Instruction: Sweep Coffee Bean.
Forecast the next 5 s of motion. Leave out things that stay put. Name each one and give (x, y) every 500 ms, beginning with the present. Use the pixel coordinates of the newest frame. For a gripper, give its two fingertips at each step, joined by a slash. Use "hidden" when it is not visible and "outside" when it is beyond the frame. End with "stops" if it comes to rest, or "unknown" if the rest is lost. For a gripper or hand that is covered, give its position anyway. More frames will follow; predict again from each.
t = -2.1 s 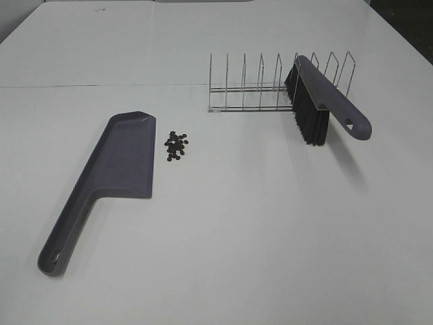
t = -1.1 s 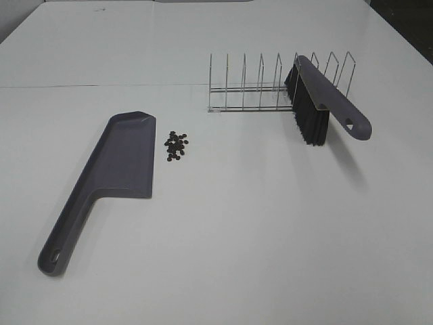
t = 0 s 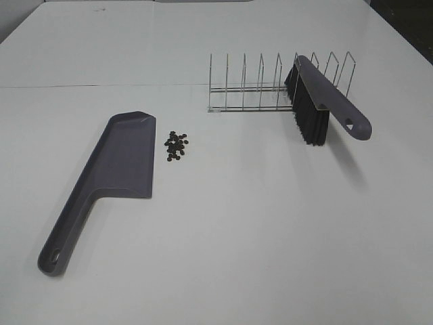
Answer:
left gripper: outside outside outside outside outside outside outside outside outside (42, 200)/(93, 201) (51, 212)/(99, 215)

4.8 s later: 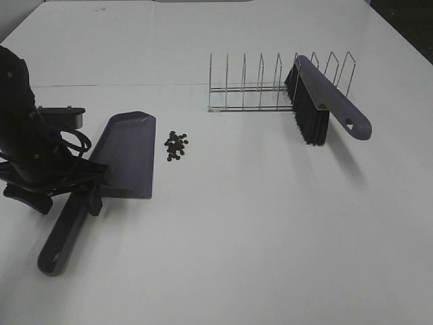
dark gray dustpan: (107, 180) (107, 180) (106, 179) (102, 162) (96, 157) stops
left gripper: (47, 213)/(96, 215) (57, 211)/(101, 214) (66, 208)/(90, 211) (61, 190)/(87, 193) (55, 184)/(81, 188) (52, 181)/(78, 186) stops
right gripper: outside outside outside outside outside outside outside outside outside (304, 93)/(336, 92) (306, 113)/(326, 110)

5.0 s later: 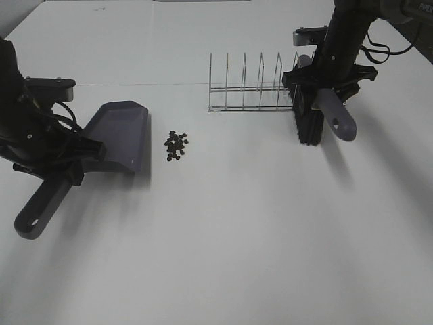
dark gray dustpan: (93, 156) (93, 156) (93, 156) (93, 157) (93, 157) (93, 157) (93, 157) (93, 157) (93, 157) (93, 157) (84, 161)
gray brush with black bristles: (318, 104) (317, 86) (330, 73) (333, 69) (329, 80) (313, 101) (303, 108) (317, 110) (331, 85) (344, 40) (338, 74)
left gripper: (52, 181)/(78, 186) (52, 181)/(78, 186) (52, 181)/(78, 186) (52, 181)/(78, 186) (52, 181)/(78, 186) (52, 181)/(78, 186) (52, 181)/(78, 186) (52, 181)/(78, 186) (52, 181)/(78, 186) (52, 181)/(78, 186) (43, 186)/(69, 190)
right gripper: (306, 113)/(326, 110) (307, 88)/(327, 85) (317, 62)/(336, 57) (319, 57)/(337, 52) (316, 66)/(333, 62) (303, 85)/(323, 83) (294, 101)/(317, 100) (301, 107)/(321, 104) (309, 83)/(330, 80) (319, 34)/(340, 32) (304, 71)/(329, 68)

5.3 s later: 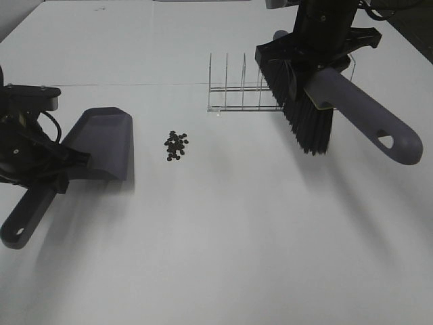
dark gray dustpan: (78, 164) (92, 176) (110, 186) (112, 185) (113, 184) stops
gray brush with black bristles: (332, 101) (300, 125) (270, 159) (218, 175) (189, 160) (174, 126) (236, 117) (303, 109) (371, 102) (366, 130) (356, 115)
pile of dark coffee beans: (176, 146) (176, 146) (176, 146) (176, 146) hidden (124, 161) stops
left gripper: (37, 190)/(62, 194) (51, 204)/(77, 208) (70, 216)/(94, 220) (72, 215)/(96, 219) (73, 214)/(97, 218) stops
right gripper: (294, 100)/(320, 96) (266, 120)/(290, 116) (245, 156)/(266, 151) (196, 174)/(215, 166) (165, 158)/(185, 150) (149, 119)/(171, 111) (210, 112)/(234, 106) (277, 108)/(301, 103) (343, 103)/(369, 100) (338, 132)/(362, 128) (329, 113)/(353, 110)

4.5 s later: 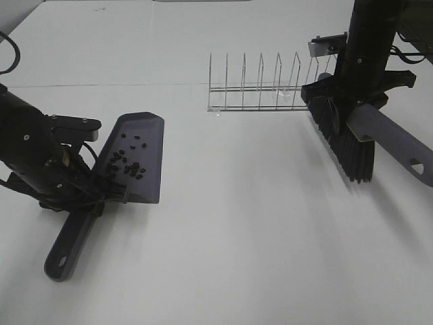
dark gray dustpan: (114, 182) (114, 182) (114, 182) (115, 182) (115, 182) (115, 182) (115, 182) (115, 182) (112, 184) (115, 184) (140, 176)
gray brush with black bristles: (365, 131) (356, 114) (345, 118) (336, 114) (331, 106) (327, 110) (320, 104) (317, 102) stops
pile of dark coffee beans: (125, 161) (125, 161) (125, 161) (125, 161) (126, 161) (126, 161) (126, 161) (126, 161) (123, 163) (126, 164) (148, 156)
left gripper: (75, 213)/(99, 216) (75, 213)/(99, 216) (75, 213)/(99, 216) (75, 213)/(99, 216) (75, 213)/(99, 216) (75, 213)/(99, 216) (75, 213)/(99, 216) (75, 213)/(99, 216) (72, 215)/(97, 218) (76, 215)/(100, 218) (102, 207)/(126, 210)
right gripper: (338, 134)/(362, 130) (328, 112)/(352, 109) (321, 115)/(344, 112) (315, 111)/(336, 108) (311, 102)/(332, 100) (307, 105)/(327, 103) (300, 95)/(327, 93) (301, 80)/(340, 77) (331, 72)/(380, 68) (396, 114)/(427, 110) outside

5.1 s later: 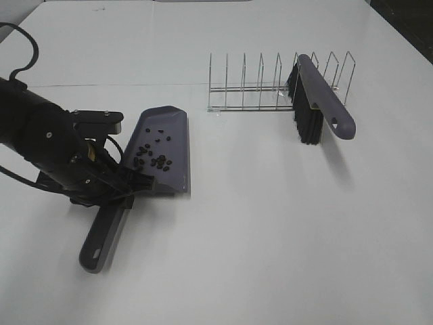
left gripper: (106, 206)/(130, 209) (114, 201)/(138, 204) (71, 177)/(117, 186) (5, 139)/(21, 151) outside outside outside outside outside outside outside

